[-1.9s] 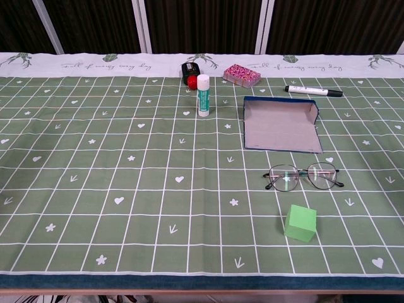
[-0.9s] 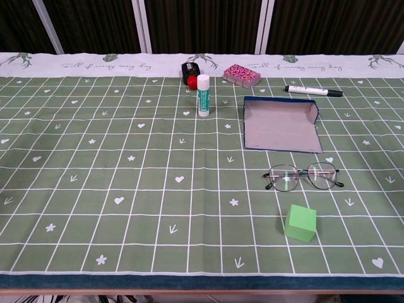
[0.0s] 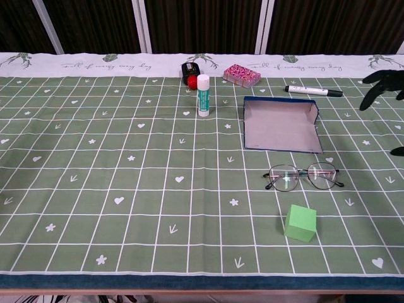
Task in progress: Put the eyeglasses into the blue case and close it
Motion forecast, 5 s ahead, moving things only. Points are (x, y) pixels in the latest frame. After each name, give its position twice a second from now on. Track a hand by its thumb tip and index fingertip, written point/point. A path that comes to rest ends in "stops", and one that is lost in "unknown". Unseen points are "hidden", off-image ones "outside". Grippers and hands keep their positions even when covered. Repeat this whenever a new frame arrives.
black-framed eyeglasses: (303, 177) (303, 177) (303, 177) (303, 177) (303, 176) (303, 176) (301, 174) (300, 157) (299, 129) (294, 114) (289, 111)
five-fingered robot hand: (391, 152)/(361, 109) (325, 165)/(312, 141) (312, 170)/(306, 151) (307, 175)/(302, 159) (305, 174)/(303, 162) (300, 175)/(301, 167) (299, 171)/(300, 165) (298, 152)/(299, 148) (297, 124)/(299, 121) (292, 109)/(294, 106) (287, 108)/(289, 105)

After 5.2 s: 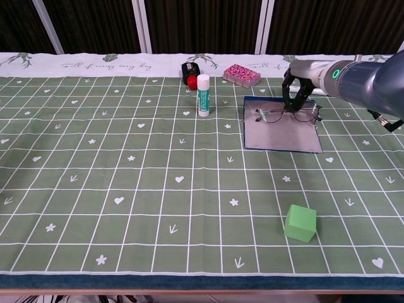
black-framed eyeglasses: (288, 112) (278, 112) (278, 114) (279, 116) (280, 122) stops
five-fingered robot hand: (285, 109)/(287, 105) (276, 109)/(278, 106) (276, 111)/(278, 108) (277, 112)/(278, 110) (280, 120)/(278, 110) (282, 117)/(275, 100) (285, 126)/(269, 90) (298, 143)/(279, 106) (299, 148)/(280, 116) stops

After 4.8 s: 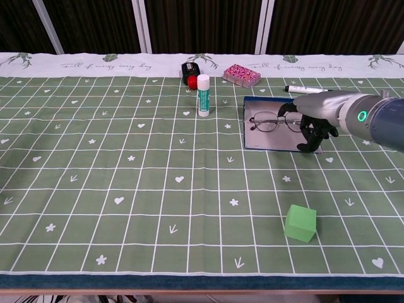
black-framed eyeglasses: (281, 121) (281, 121) (281, 121) (284, 119) (284, 116) (282, 113) stops
five-fingered robot hand: (298, 147)/(279, 116) (298, 149)/(280, 118) (300, 149)/(282, 120) (301, 146)/(284, 118) (299, 142)/(284, 114) (298, 138)/(283, 110) (299, 135)/(284, 108) (297, 141)/(279, 103) (293, 150)/(276, 103) (290, 154)/(276, 105) (289, 154)/(277, 105)

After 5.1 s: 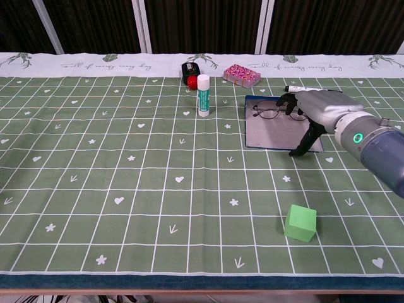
black-framed eyeglasses: (283, 110) (283, 110) (283, 110) (283, 110) (282, 107) (281, 103) (280, 102) (280, 102) (280, 102) (280, 103) (278, 110)
blue eyeglass case: (283, 123) (283, 123) (283, 123) (283, 123) (282, 119) (281, 109) (280, 107) (280, 107) (280, 107) (280, 108) (281, 114)
five-fingered robot hand: (289, 154)/(277, 105) (287, 155)/(277, 109) (288, 150)/(278, 107) (289, 151)/(280, 110) (289, 144)/(280, 108) (287, 130)/(279, 101) (288, 113)/(282, 94) (286, 118)/(283, 106) (283, 117)/(283, 111) (282, 122)/(282, 116) (285, 126)/(286, 121)

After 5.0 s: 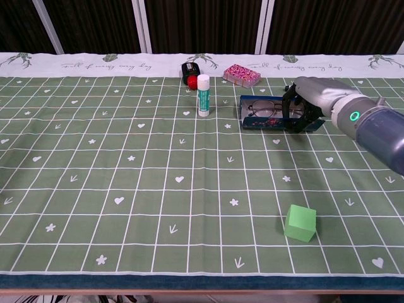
black-framed eyeglasses: (278, 110) (282, 125) (282, 127) (280, 124) (279, 122) (279, 122) (279, 121) (280, 120) hidden hidden hidden
blue eyeglass case: (281, 114) (287, 128) (287, 129) (283, 125) (282, 123) (282, 119) stops
five-fingered robot hand: (285, 126)/(286, 121) (299, 133)/(299, 125) (298, 129)/(297, 119) (292, 123)/(291, 114) (290, 118)/(289, 110) (288, 112)/(288, 104) (287, 109)/(287, 100) (285, 106)/(286, 97) (286, 104)/(279, 90) (294, 103)/(284, 69) (324, 88)/(316, 35)

